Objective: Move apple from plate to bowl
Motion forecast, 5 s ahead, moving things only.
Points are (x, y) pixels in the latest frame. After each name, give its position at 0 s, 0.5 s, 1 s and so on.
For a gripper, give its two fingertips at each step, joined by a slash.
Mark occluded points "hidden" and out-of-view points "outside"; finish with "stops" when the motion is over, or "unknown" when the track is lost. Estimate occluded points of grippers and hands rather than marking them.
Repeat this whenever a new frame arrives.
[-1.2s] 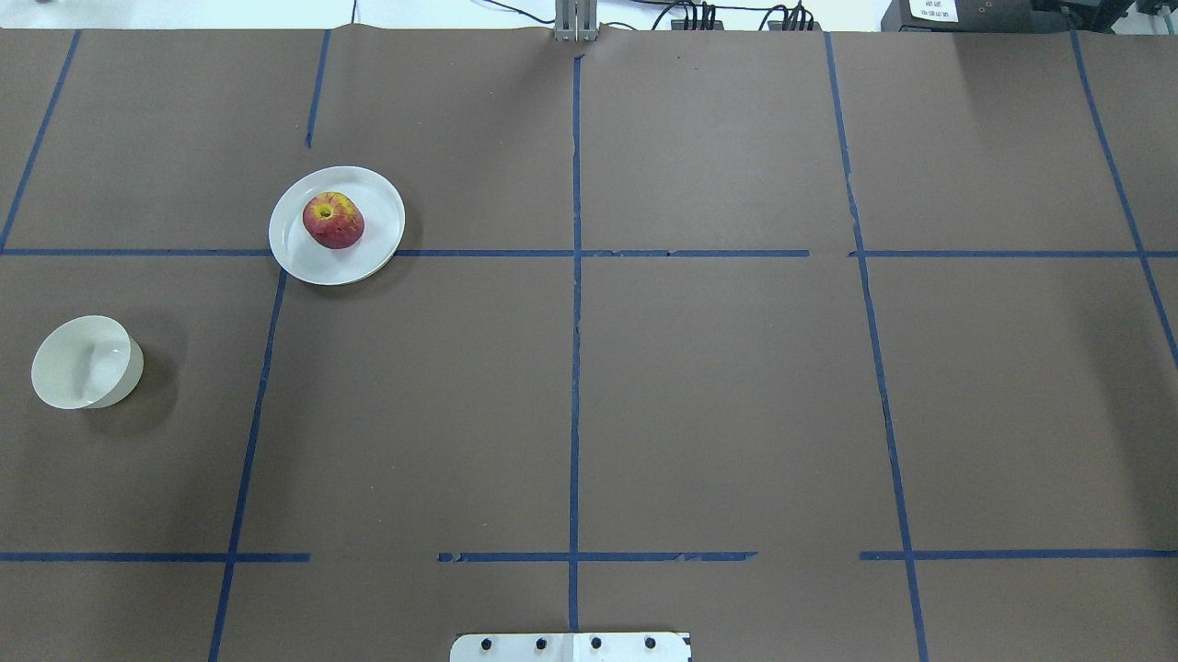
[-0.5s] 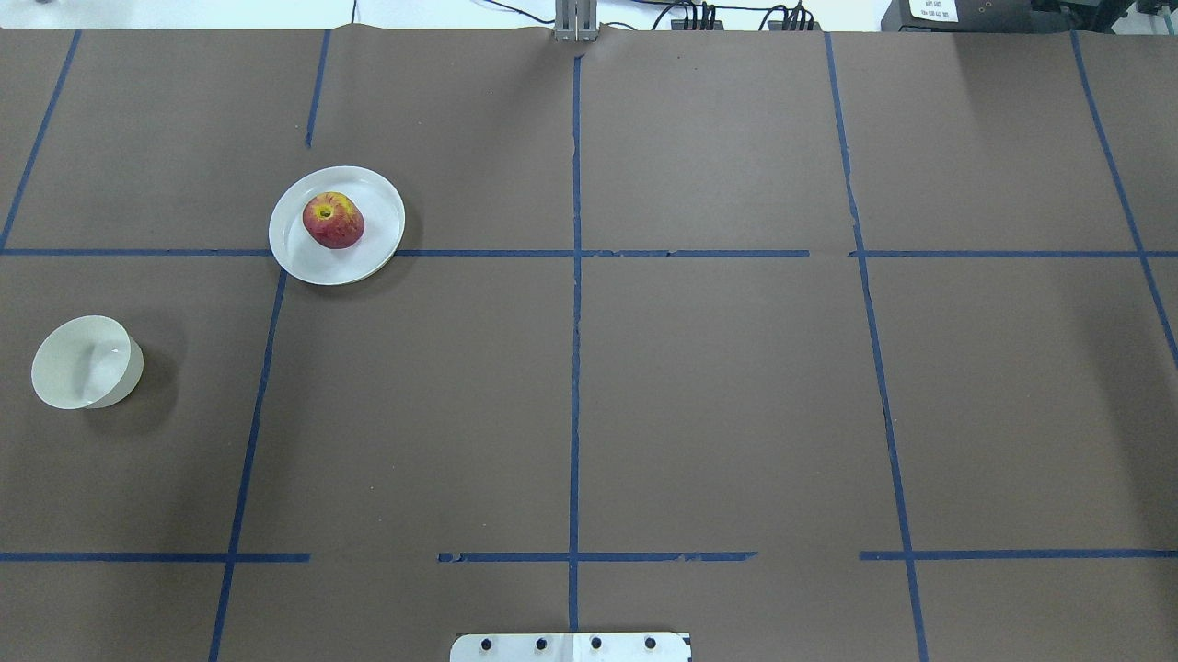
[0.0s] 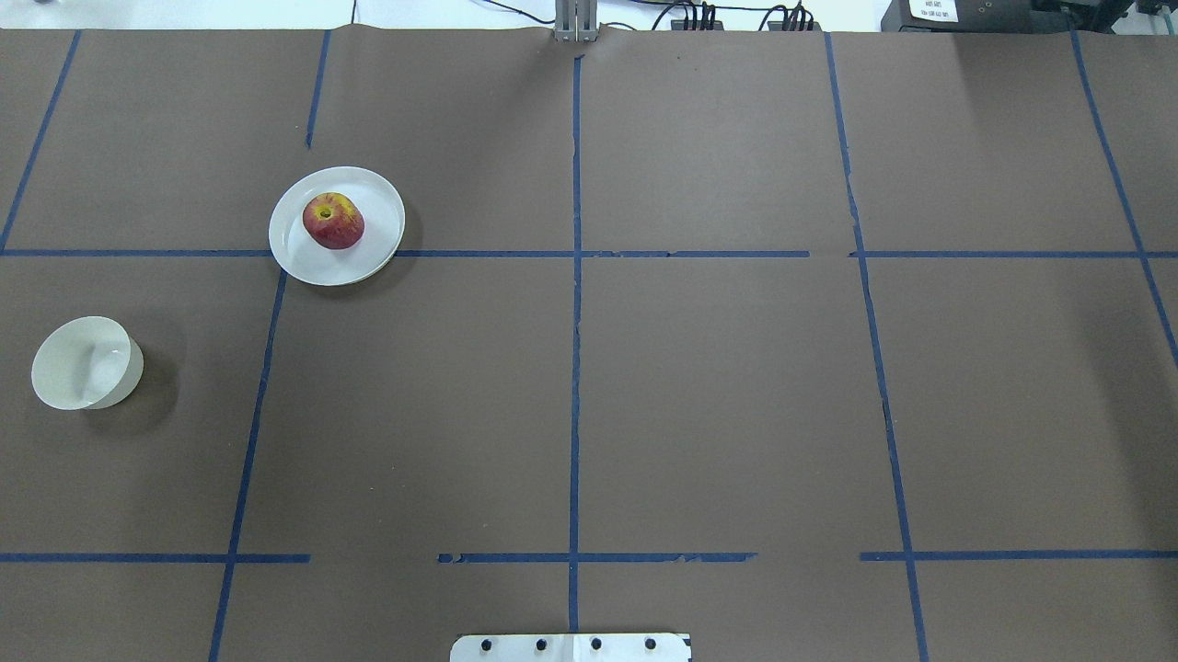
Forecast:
red and yellow apple: (333, 219) (333, 219) (333, 219) (333, 219) (333, 219) (333, 219) (301, 183) (176, 198) (131, 243) (98, 291) (65, 339)
robot's left gripper: outside (173, 169)/(243, 181) (275, 185)/(342, 189) (293, 192)/(358, 188) (308, 218)/(370, 214) (310, 226)/(368, 224) (281, 189)/(330, 184) (162, 193)/(215, 196) (39, 284)/(94, 289) (34, 311)/(87, 312) (46, 341)/(98, 342)

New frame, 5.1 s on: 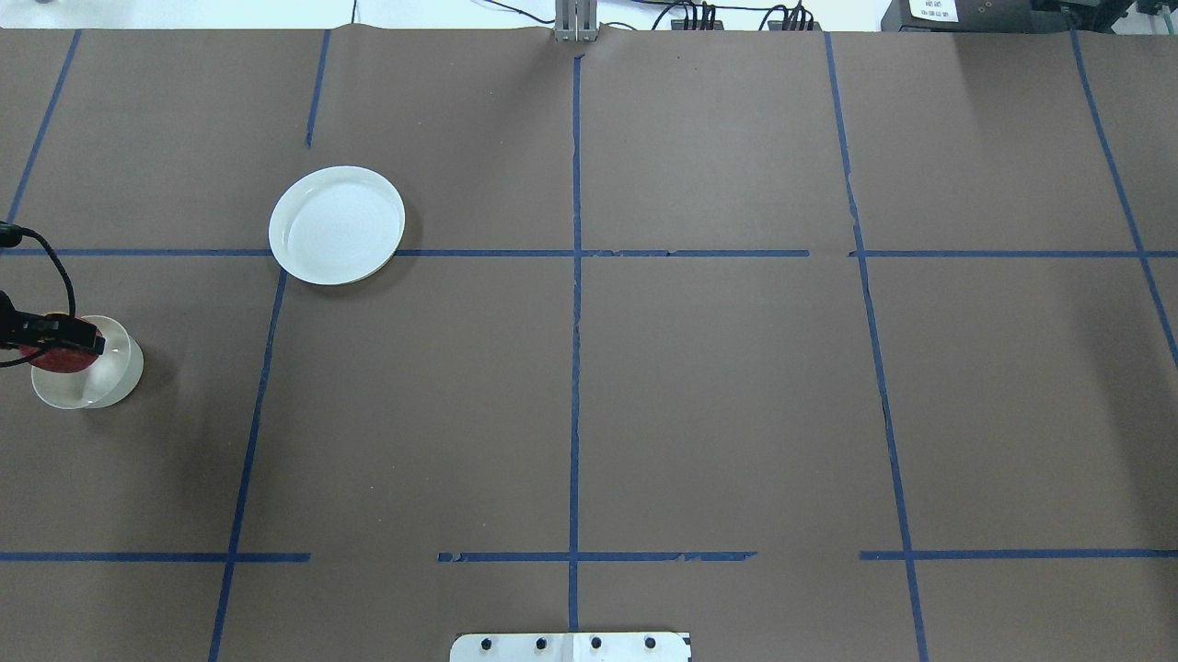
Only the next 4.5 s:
red and yellow apple: (61, 346) (70, 362) (79, 377) stops
robot's left gripper: (47, 345)/(99, 346) (54, 361)/(105, 363) (46, 360)/(112, 363) (47, 357)/(112, 362) outside outside outside outside outside outside

